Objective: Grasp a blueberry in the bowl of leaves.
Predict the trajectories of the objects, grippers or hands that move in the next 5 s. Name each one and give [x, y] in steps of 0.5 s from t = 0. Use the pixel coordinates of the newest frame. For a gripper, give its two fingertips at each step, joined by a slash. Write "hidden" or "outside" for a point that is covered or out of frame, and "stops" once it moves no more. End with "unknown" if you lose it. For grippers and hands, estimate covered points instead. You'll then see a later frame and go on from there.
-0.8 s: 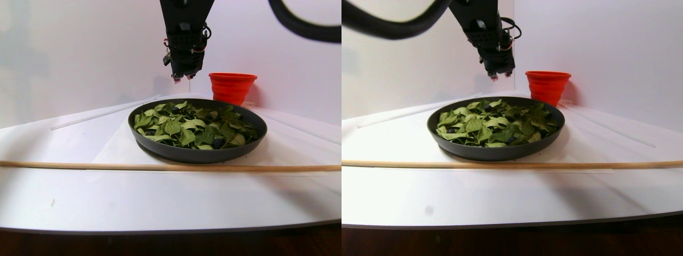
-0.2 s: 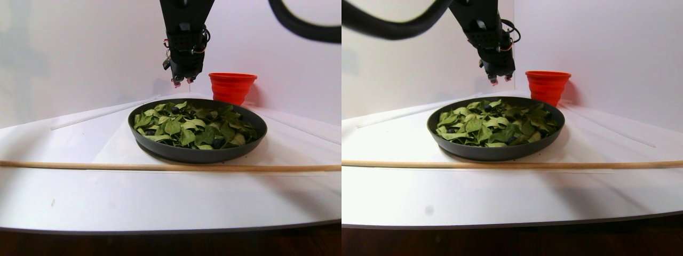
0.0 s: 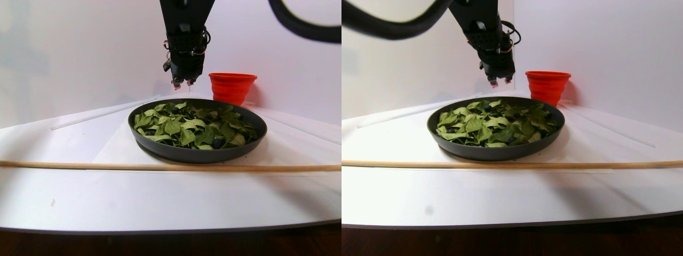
gripper: [176, 89]/[190, 85] [175, 90]/[190, 86] [172, 87]/[187, 83] [169, 81]/[185, 78] [168, 78]/[185, 75] [167, 82]/[185, 79] [167, 87]/[185, 85] [168, 94]/[186, 92] [169, 105]/[187, 102] stops

